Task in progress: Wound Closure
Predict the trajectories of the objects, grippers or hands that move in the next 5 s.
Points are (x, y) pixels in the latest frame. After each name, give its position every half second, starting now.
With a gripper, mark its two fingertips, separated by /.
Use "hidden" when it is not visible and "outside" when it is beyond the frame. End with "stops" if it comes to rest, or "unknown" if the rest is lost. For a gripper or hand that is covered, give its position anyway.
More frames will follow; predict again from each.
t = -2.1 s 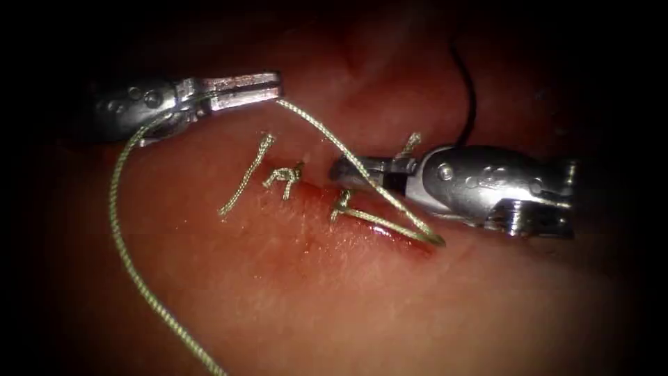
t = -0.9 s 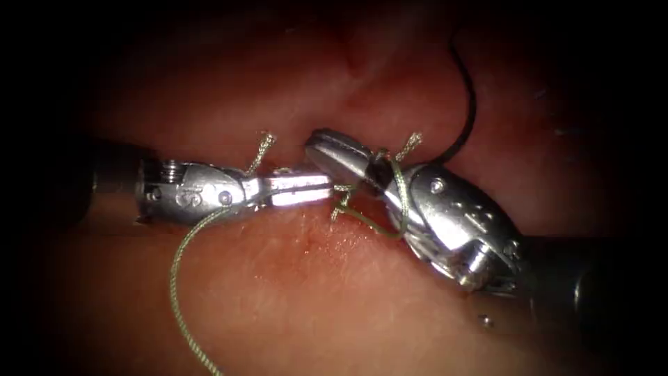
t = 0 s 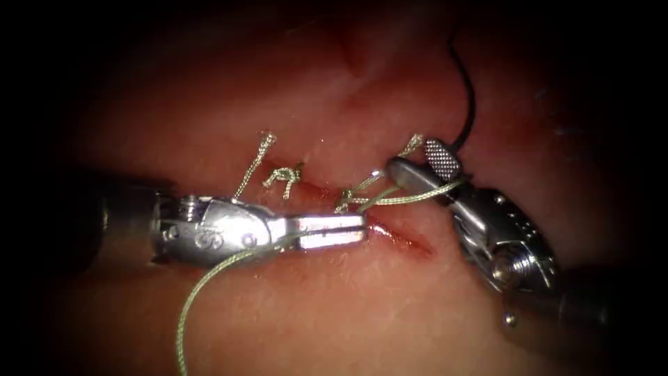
long green suture thread: (292, 238) (292, 236) (284, 240) (248, 232) (223, 218) (271, 185) (318, 151) (344, 157) (355, 172) (355, 178) (331, 172)
curved suture needle: (454, 120) (451, 123) (465, 129) (458, 128) (449, 125) stops
green suture tail: (388, 167) (390, 168) (389, 178) (371, 187) (351, 199) (343, 220) (334, 242) (326, 255) (330, 244) (329, 248) (331, 259)
left gripper: (366, 221)/(366, 236) (369, 217)/(369, 232) (366, 219)/(366, 234) (341, 154)/(341, 167) (316, 89)/(316, 100) outside outside outside outside outside outside
right gripper: (429, 141)/(388, 165) (422, 137)/(386, 150) (382, 158)/(371, 167) (359, 174)/(353, 184) (340, 192)/(335, 203) (323, 217)/(318, 226) (306, 241)/(301, 250) (299, 256)/(292, 266) (306, 242)/(300, 252) (306, 245)/(300, 256) (320, 270)/(305, 302)

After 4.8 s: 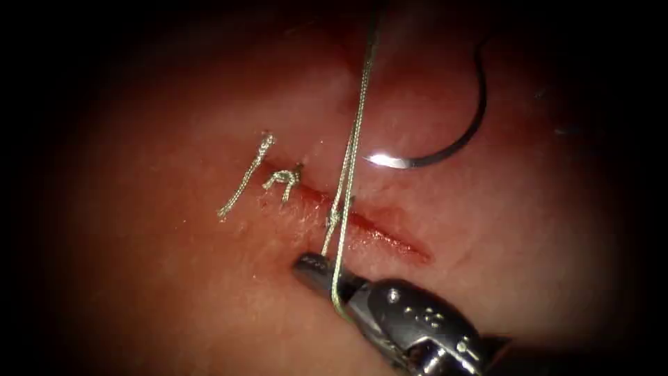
long green suture thread: (350, 172) (302, 172) (271, 177) (245, 185) (222, 194) (214, 198) (214, 198) (214, 201) (214, 204) (206, 211) (192, 222)
green suture tail: (325, 256) (341, 264) (345, 265) (347, 265) (356, 265) (365, 262) (366, 255) (362, 248) (352, 250) (340, 257) (338, 255)
right gripper: (301, 257)/(294, 267) (349, 290)/(320, 354) (360, 203)/(326, 267) (346, 166)/(312, 222) (324, 152)/(290, 204) (300, 144)/(266, 192) (284, 138)/(249, 187) (272, 138)/(248, 174) (270, 136)/(252, 165) (312, 145)/(277, 199) (325, 150)/(292, 204)

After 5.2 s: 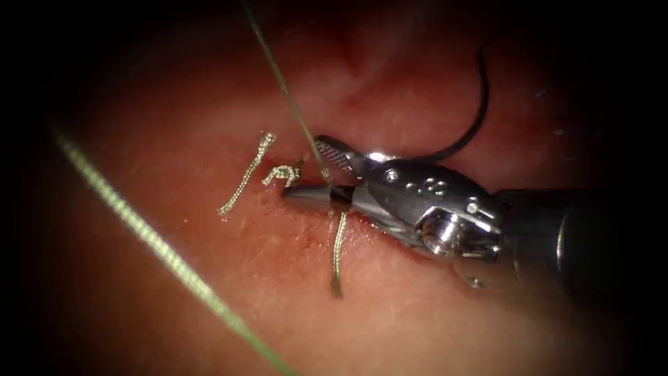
long green suture thread: (188, 225) (188, 219) (177, 233) (167, 247) (157, 261) (171, 226) (185, 190) (197, 214) (213, 288) (211, 285) (217, 287)
left gripper: outside outside outside outside outside outside outside (243, 150)/(237, 228) (318, 258)/(310, 305) (338, 273)/(328, 313) (352, 275)/(341, 316)
right gripper: (315, 140)/(283, 193) (269, 133)/(236, 186) (300, 141)/(268, 195) (331, 149)/(300, 204) (362, 157)/(332, 213) (405, 170)/(376, 226) (448, 182)/(421, 238) (473, 192)/(447, 246) (471, 195)/(445, 250) (457, 200)/(431, 254) (452, 202)/(426, 256)

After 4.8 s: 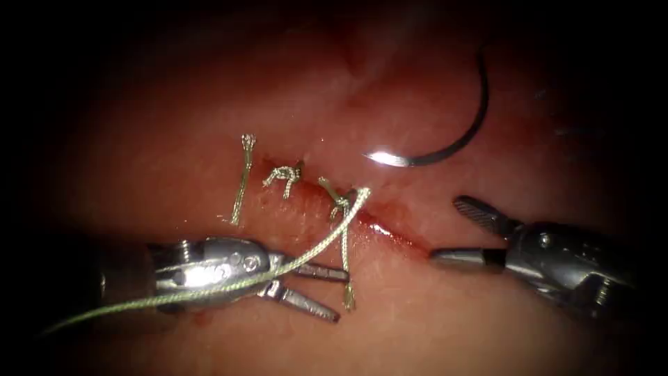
long green suture thread: (217, 288) (217, 284) (215, 280) (214, 275) (214, 270) (215, 268) (217, 266) (210, 250) (200, 231) stops
green suture tail: (345, 265) (344, 265) (343, 265) (342, 266) (342, 266) (343, 266) (337, 262) (313, 222) (295, 196) (292, 194) (292, 199)
left gripper: (349, 277)/(338, 319) (356, 272)/(345, 312) (353, 275)/(338, 315) (356, 268)/(331, 312) (365, 259)/(331, 310) (367, 271)/(338, 312) (352, 279)/(346, 290) (321, 223)/(315, 234) (296, 190)/(290, 202) (291, 187)/(284, 200) (291, 194)/(285, 206)
right gripper: (455, 201)/(429, 255) (447, 205)/(421, 258) (443, 206)/(417, 259) (438, 208)/(412, 262) (431, 209)/(405, 264) (429, 209)/(402, 264) (427, 209)/(400, 264) (409, 201)/(383, 260) (335, 172)/(312, 236) (292, 157)/(270, 222) (263, 150)/(243, 216)

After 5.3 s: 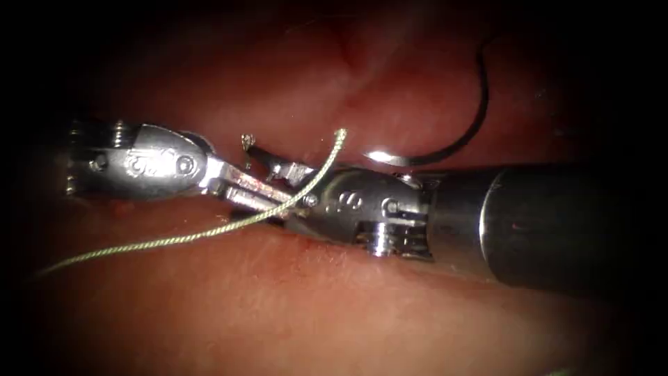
long green suture thread: (204, 233) (205, 235) (198, 232) (191, 220) (192, 221) (194, 226) (192, 222) (190, 219) (188, 216) (190, 221) (194, 225)
green suture tail: (292, 206) (292, 211) (285, 215) (261, 205) (257, 206) (259, 210) (256, 207) (253, 204) (250, 202) (250, 207) (250, 210)
left gripper: (293, 201)/(287, 213) (293, 208)/(286, 222) (285, 213)/(278, 228) (250, 202)/(243, 217) (245, 202)/(238, 217) (249, 207)/(242, 220) (244, 204)/(237, 218) (239, 201)/(232, 216) (234, 198)/(227, 213) (239, 203)/(232, 218) (241, 207)/(234, 221)
right gripper: (248, 150)/(230, 216) (233, 162)/(223, 203) (237, 153)/(221, 213) (264, 166)/(247, 234) (253, 161)/(236, 227) (232, 149)/(215, 213) (249, 157)/(232, 223) (267, 164)/(249, 233) (284, 171)/(266, 243) (234, 162)/(221, 222) (208, 165)/(200, 205)

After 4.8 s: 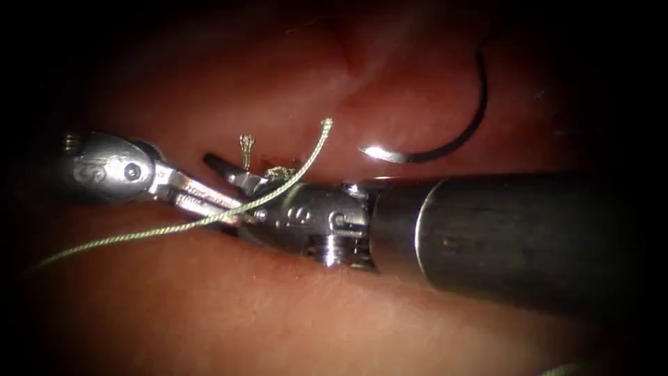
long green suture thread: (192, 225) (196, 225) (189, 217) (174, 194) (158, 162) (148, 156) stops
green suture tail: (250, 210) (250, 210) (232, 202) (204, 180) (175, 121) (160, 104) (149, 90) (149, 86) (130, 90) (119, 92) hidden
left gripper: (242, 206)/(235, 220) (240, 209)/(233, 222) (226, 203)/(219, 216) (199, 183)/(193, 198) (173, 128)/(169, 140) (162, 119)/(160, 128) (134, 104)/(127, 134) (117, 81)/(115, 109) (277, 61)/(273, 130) (378, 64)/(373, 154) (388, 103)/(387, 183)
right gripper: (205, 157)/(193, 210) (214, 179)/(211, 198) (261, 173)/(249, 238) (296, 174)/(273, 244) (356, 195)/(329, 269) (417, 206)/(390, 278) (433, 206)/(406, 277) (476, 193)/(449, 261) (505, 175)/(476, 248) (519, 168)/(489, 244) (510, 179)/(479, 254)

